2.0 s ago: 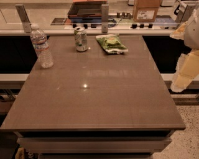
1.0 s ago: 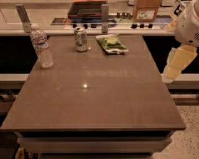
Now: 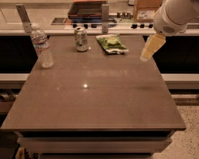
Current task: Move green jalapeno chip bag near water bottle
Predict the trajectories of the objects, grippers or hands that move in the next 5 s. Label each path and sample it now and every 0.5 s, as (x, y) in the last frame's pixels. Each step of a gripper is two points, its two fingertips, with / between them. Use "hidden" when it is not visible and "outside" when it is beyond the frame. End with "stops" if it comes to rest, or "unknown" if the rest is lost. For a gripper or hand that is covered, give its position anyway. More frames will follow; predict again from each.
robot gripper with yellow fingers: (143, 59)/(152, 17) (134, 55)/(146, 18) (132, 54)/(144, 18) (126, 52)/(139, 19) (120, 53)/(133, 22) (115, 56)/(127, 26) (111, 58)/(123, 30) (110, 55)/(123, 30) (110, 52)/(123, 29) (109, 53)/(121, 32) (110, 52)/(119, 34)

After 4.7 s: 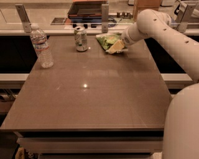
green jalapeno chip bag: (111, 43) (111, 41) (111, 40) (111, 38) (111, 36) (110, 35) (113, 32) (115, 29) (116, 29) (113, 31) (107, 37)
robot gripper with yellow fingers: (109, 52)/(120, 33) (110, 51)/(118, 34) (112, 48)/(117, 37) (114, 44)/(116, 39) (114, 41)/(116, 37) (114, 39)/(115, 35) (117, 36)/(118, 32) (120, 33)/(121, 29) (121, 34)/(122, 29) (119, 36)/(120, 31) (114, 41)/(115, 36)

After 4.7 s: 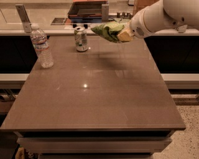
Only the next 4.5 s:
green jalapeno chip bag: (112, 32) (105, 39) (97, 46) (91, 52) (85, 57) (79, 61) (75, 64) (74, 65) (75, 68) (75, 73)
robot gripper with yellow fingers: (118, 37)/(119, 32) (111, 44)/(112, 39) (105, 50)/(106, 45) (99, 56)/(100, 51) (92, 60)/(93, 55) (85, 65)/(86, 59) (82, 67)/(83, 62) (81, 68)/(82, 63) (79, 74)/(82, 63) (77, 82)/(83, 62)

